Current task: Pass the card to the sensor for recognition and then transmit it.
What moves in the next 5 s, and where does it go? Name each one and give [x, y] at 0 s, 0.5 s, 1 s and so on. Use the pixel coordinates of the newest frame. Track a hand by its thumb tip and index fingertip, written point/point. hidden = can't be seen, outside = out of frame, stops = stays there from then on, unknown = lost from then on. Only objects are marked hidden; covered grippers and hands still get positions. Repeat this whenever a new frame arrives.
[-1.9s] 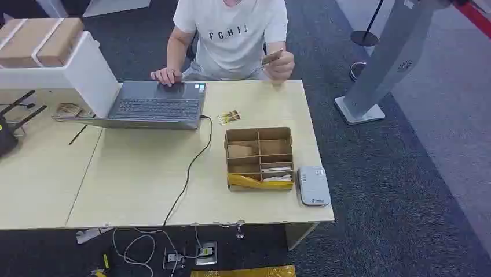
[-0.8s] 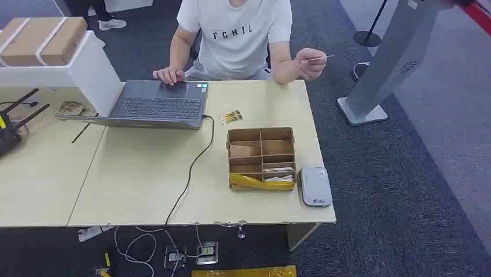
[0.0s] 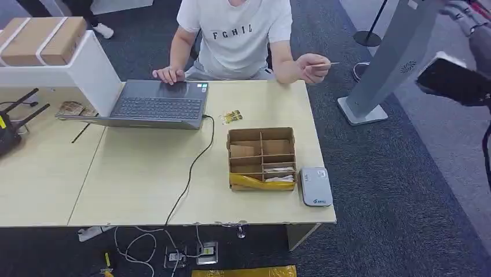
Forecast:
yellow printed card: [323, 65] [357, 80] [354, 119] [357, 118] [357, 119] [352, 131] [347, 143] [338, 147] [329, 153] [326, 164] [325, 170]
human hand on the right: [321, 61]/[325, 67] [357, 73]/[352, 83] [354, 109]/[347, 116] [356, 107]/[351, 116] [348, 105]/[347, 117] [307, 106]/[307, 115] [266, 108]/[268, 113] [260, 108]/[262, 113] stops
five-fingered robot hand: [447, 65]/[440, 11] [371, 112]/[371, 50] [354, 132]/[344, 73] [358, 123]/[350, 92] [360, 118]/[354, 110] [354, 132]/[350, 123] [349, 147]/[345, 137] [339, 151]/[334, 141] [331, 157]/[325, 148] [328, 166]/[321, 159] [327, 173]/[320, 166]

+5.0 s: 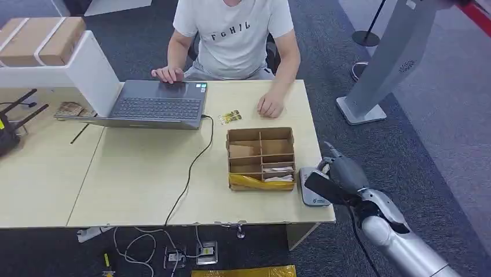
yellow printed card: [325, 171] [325, 175] [328, 174] [325, 163] [319, 144] [315, 123] [306, 114] [300, 115] [273, 91] [261, 97] [261, 99]
human hand on the right: [259, 108]/[262, 113] [259, 108]/[262, 113] [259, 108]/[261, 113] [259, 108]/[261, 113] [262, 101]/[267, 108] [274, 88]/[288, 98] [281, 104]/[295, 115] [285, 102]/[293, 113] [269, 88]/[270, 94] [258, 92]/[260, 98] [255, 95]/[263, 102]
five-fingered robot hand: [327, 173]/[320, 166] [327, 177]/[321, 171] [330, 176]/[324, 170] [329, 164]/[324, 157] [324, 143]/[319, 136] [320, 123]/[313, 117] [311, 117]/[302, 109] [307, 118]/[297, 109] [312, 131]/[309, 101] [333, 147]/[332, 105] [326, 172]/[332, 117]

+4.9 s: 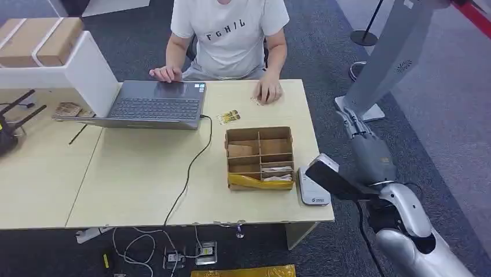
pale printed card: [278, 169] [278, 169] [278, 169] [278, 169] [278, 169] [278, 169] [277, 169] [276, 170] [277, 169] [280, 162] [297, 132]
five-fingered robot hand: [331, 168]/[337, 112] [311, 182]/[320, 130] [291, 189]/[302, 142] [284, 189]/[292, 143] [277, 190]/[282, 144] [275, 191]/[279, 147] [274, 188]/[277, 153] [275, 182]/[276, 160] [280, 171]/[279, 163] [285, 162]/[284, 153] [304, 132]/[305, 123]

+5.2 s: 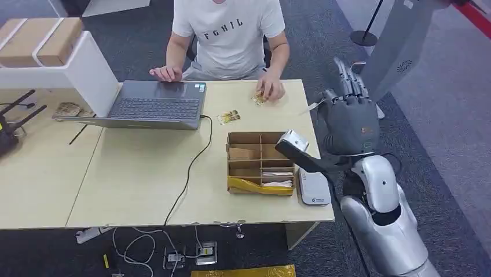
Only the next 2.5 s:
pale printed card: [311, 107] [327, 81] [322, 93] [280, 79] [264, 92] [263, 91]
human hand on the right: [258, 90]/[264, 98] [303, 70]/[321, 87] [321, 84]/[318, 94] [281, 75]/[279, 81] [267, 86]/[267, 94] [266, 86]/[265, 93]
five-fingered robot hand: [321, 107]/[323, 99] [340, 80]/[338, 72] [332, 94]/[332, 84] [344, 109]/[354, 64] [418, 105]/[443, 57] outside

